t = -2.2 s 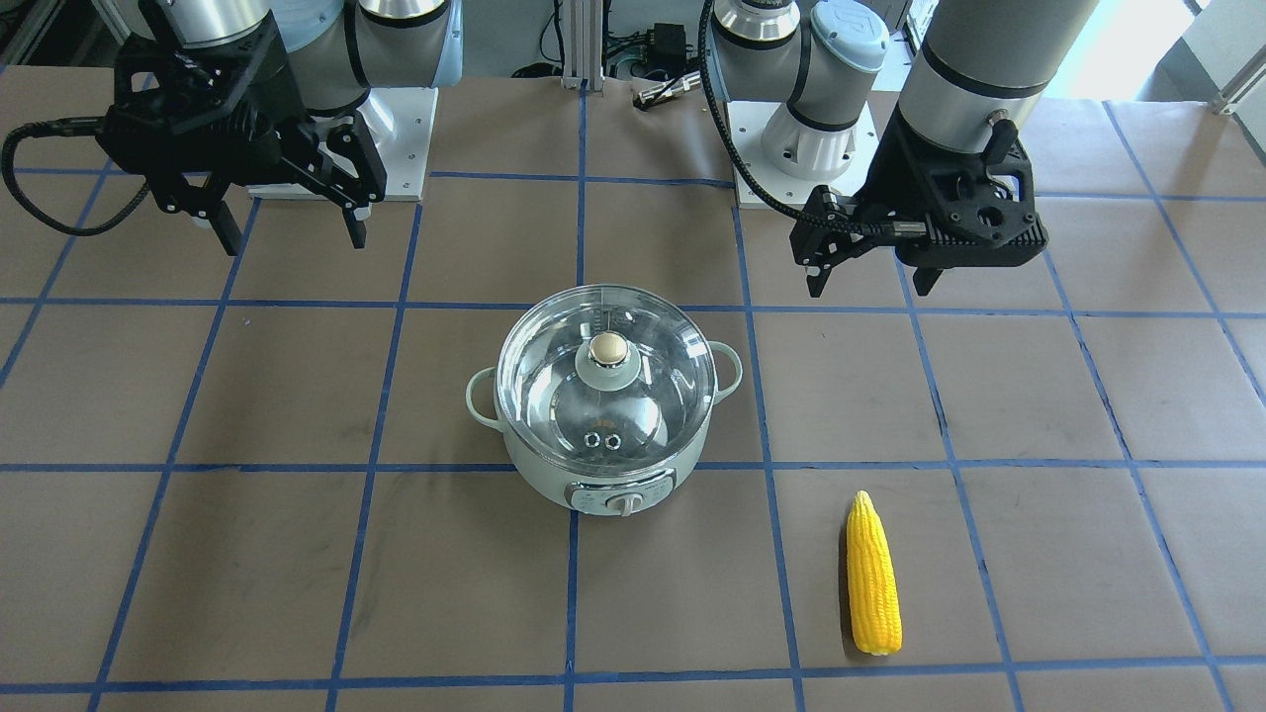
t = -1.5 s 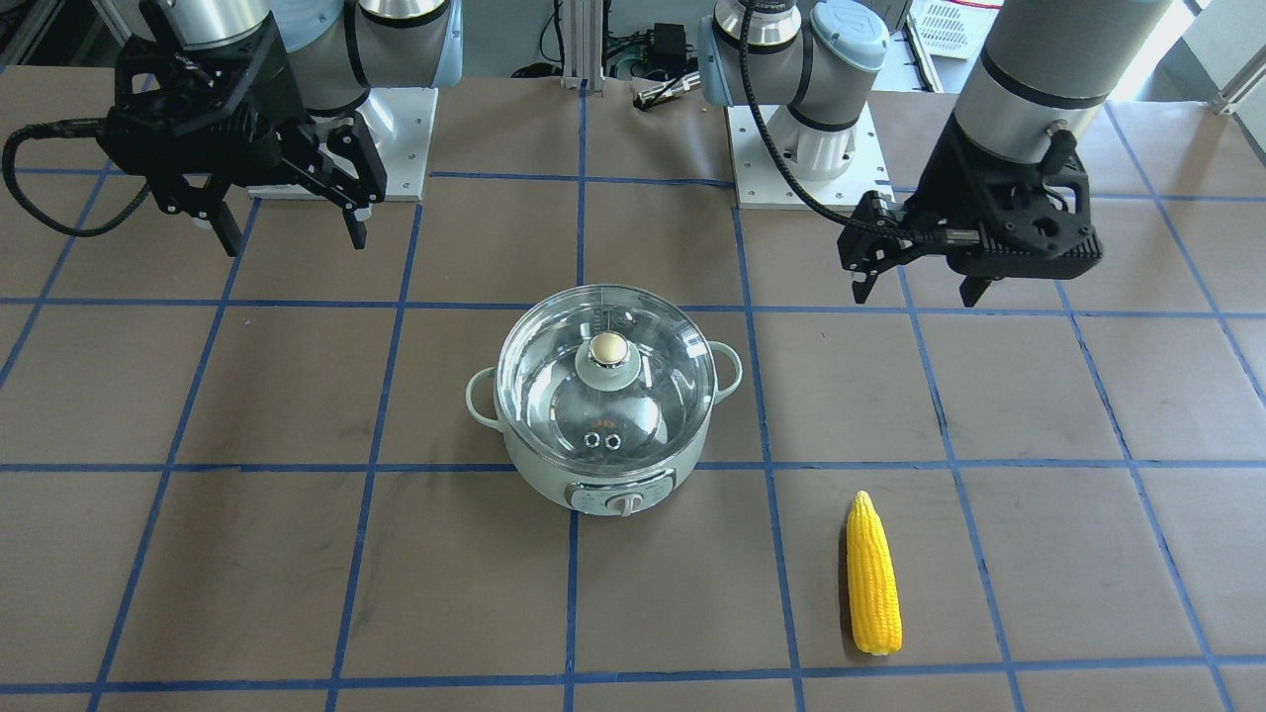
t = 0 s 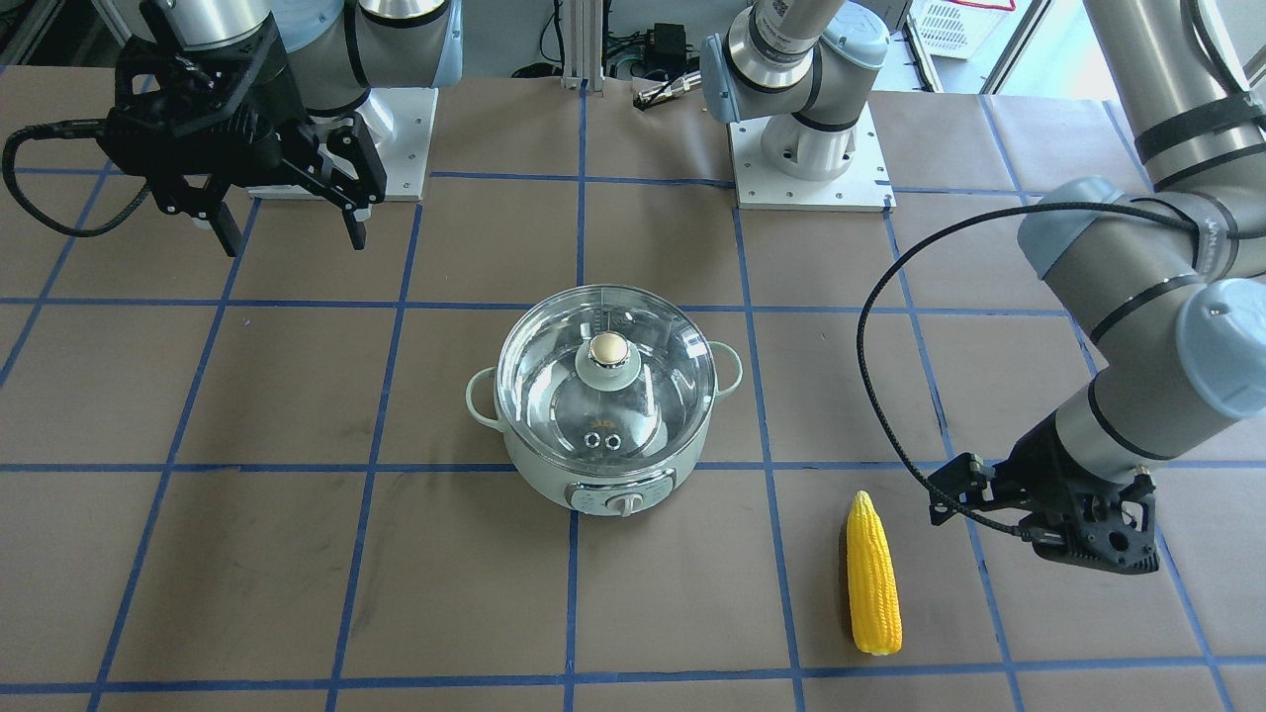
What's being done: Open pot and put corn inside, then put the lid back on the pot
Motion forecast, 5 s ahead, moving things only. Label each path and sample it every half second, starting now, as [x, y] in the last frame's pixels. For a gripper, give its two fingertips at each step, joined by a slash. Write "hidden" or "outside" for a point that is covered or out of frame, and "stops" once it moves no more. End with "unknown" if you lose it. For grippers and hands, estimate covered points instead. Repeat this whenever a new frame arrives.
yellow corn cob: [872, 574] [872, 574] [872, 574] [872, 574] [875, 571] [895, 552] [915, 532] [940, 472] [967, 393] [986, 332] [981, 331]
robot's left gripper: [1020, 535]/[937, 516] [987, 569]/[910, 551] [947, 580]/[875, 561] [916, 589]/[845, 569] [905, 600]/[837, 581] [889, 601]/[839, 588] [912, 587]/[877, 579] [947, 481]/[917, 476] [987, 371]/[954, 368] [994, 352]/[960, 350] [987, 350]/[953, 349]
robot's right gripper: [380, 221]/[273, 221] [381, 221]/[273, 220] [381, 221]/[273, 221] [381, 222]/[273, 221] [375, 223]/[266, 221] [355, 228]/[245, 221] [354, 232]/[245, 224] [346, 224]/[240, 212] [369, 235]/[266, 228] [354, 238]/[249, 236] [350, 232]/[244, 227]

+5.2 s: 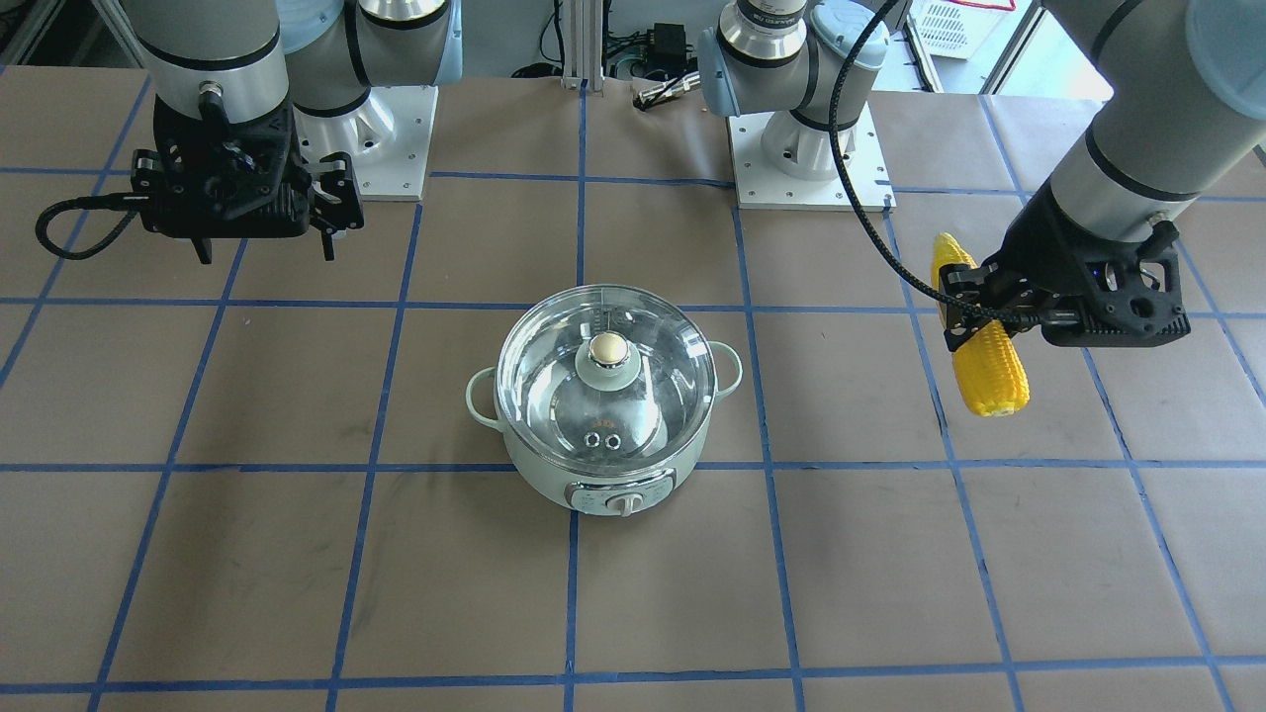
yellow corn cob: [979, 330] [979, 330] [979, 330] [978, 331] [977, 332] [977, 332] [976, 335] [967, 336] [955, 335] [943, 334] [940, 334]
robot's left gripper: [987, 350]/[953, 348] [987, 349]/[954, 348] [986, 351]/[952, 349] [986, 350]/[952, 349] [986, 352]/[952, 351] [985, 353]/[951, 352] [984, 354]/[950, 352] [971, 356]/[938, 354] [950, 354]/[916, 351] stops
robot's right gripper: [350, 231]/[244, 226] [337, 237]/[227, 230] [333, 240]/[221, 232] stops

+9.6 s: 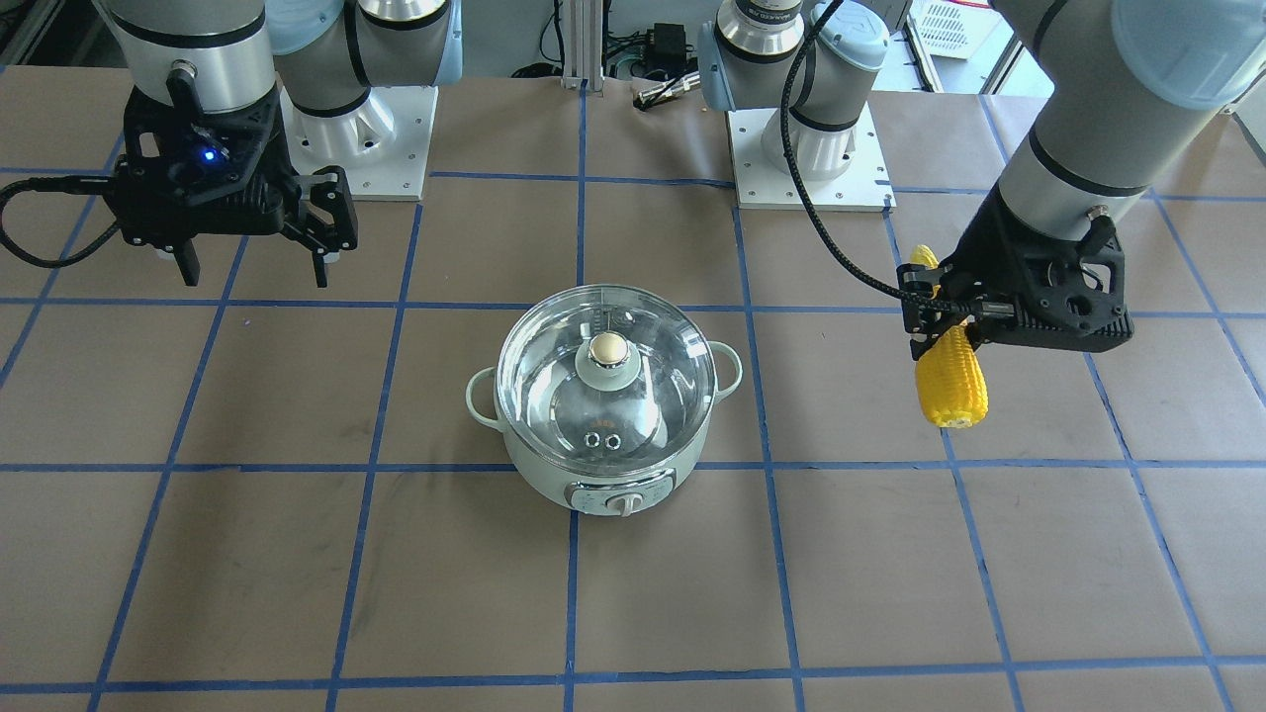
robot's right gripper: [338, 255]/[226, 245] [408, 252]/[304, 257] [492, 273]/[397, 286] [566, 329]/[474, 339] [609, 347]/[522, 351] [642, 344]/[560, 349] [654, 354]/[575, 359] [643, 355]/[582, 360] [630, 349]/[580, 353] [625, 348]/[583, 351] [618, 319]/[572, 322]

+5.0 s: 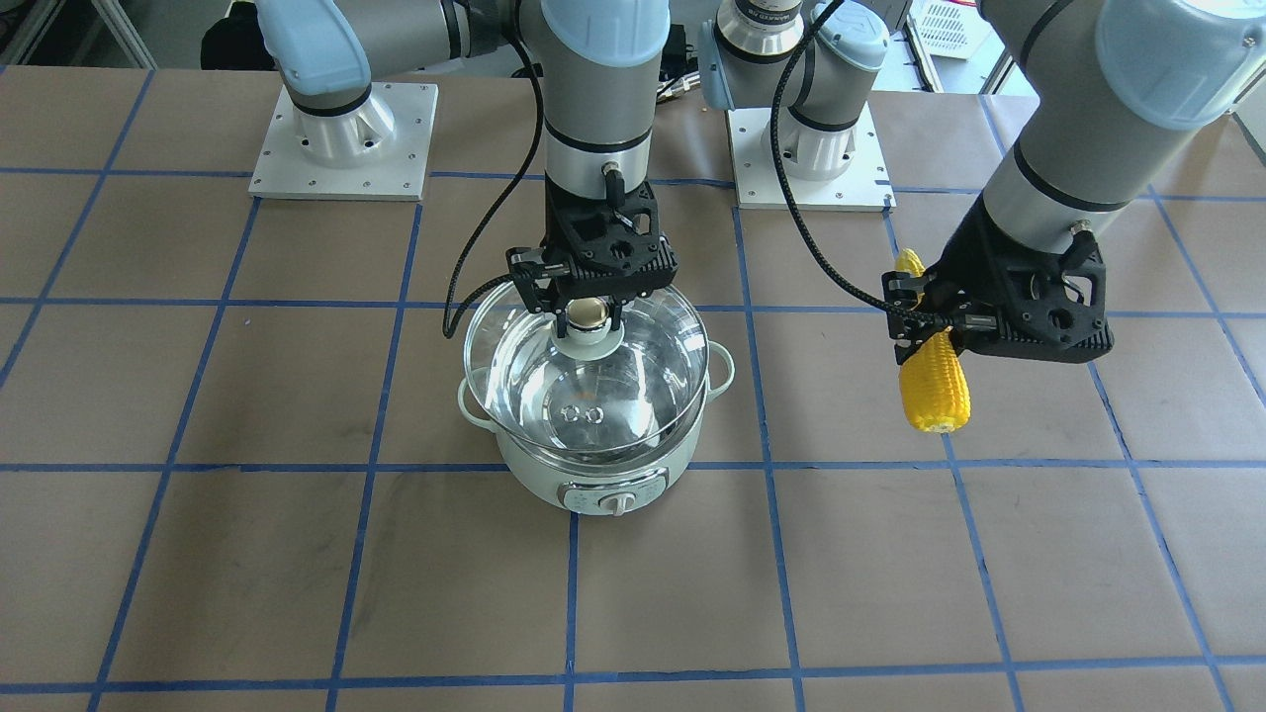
yellow corn cob: [928, 346] [814, 339] [700, 331] [642, 344] [625, 372] [609, 400] [613, 403] stops
glass pot lid with knob: [588, 364] [487, 379] [387, 393] [320, 402] [278, 406] [236, 411] [227, 411] [223, 410] [222, 409] [222, 409] [327, 394]
robot's left gripper: [941, 364]/[906, 359] [829, 345]/[795, 342] [696, 318]/[665, 315] [631, 359]/[601, 357] [622, 372]/[592, 371] [649, 368]/[575, 363] [707, 382]/[625, 368] [905, 402]/[806, 390] [1037, 400]/[930, 388] [1067, 373]/[959, 370] [1044, 352]/[940, 349]
robot's right gripper: [619, 319]/[573, 323] [518, 320]/[466, 319] [408, 331]/[351, 326] [349, 333]/[291, 327] [316, 336]/[257, 330] [286, 339]/[226, 333] [271, 339]/[211, 333] [269, 339]/[210, 332] [269, 339]/[209, 332] [272, 338]/[212, 332] [358, 329]/[301, 323]

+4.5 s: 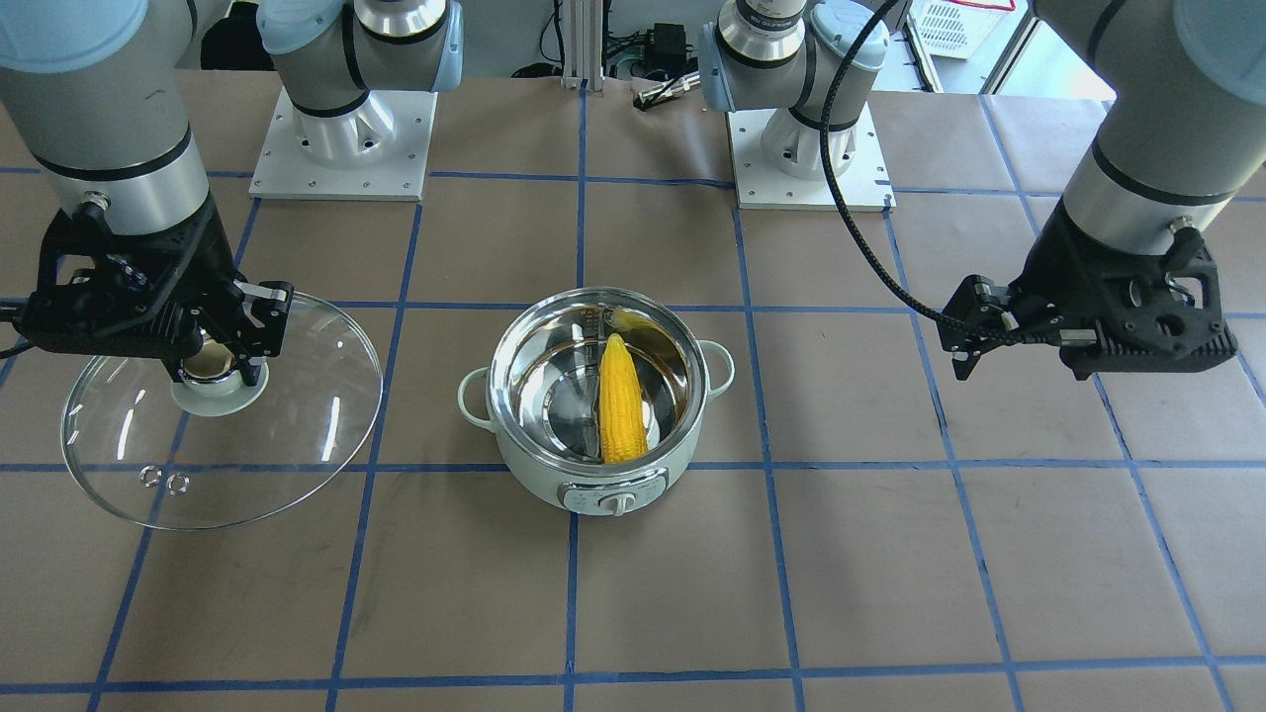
glass pot lid with knob: [222, 409] [327, 394] [433, 378] [533, 364] [573, 366] [598, 368] stops
robot's left gripper: [1066, 373]/[959, 370] [1044, 352]/[940, 349] [1041, 356]/[938, 354] [1040, 358]/[937, 356] [1039, 358]/[936, 356] [1037, 358]/[935, 356] [1032, 358]/[931, 355] [1031, 358]/[930, 356] [1025, 357]/[925, 354] stops
robot's right gripper: [272, 338]/[212, 332] [358, 329]/[301, 323] [498, 321]/[446, 318] [579, 318]/[531, 317] [614, 333]/[568, 331] [623, 343]/[579, 340] stops

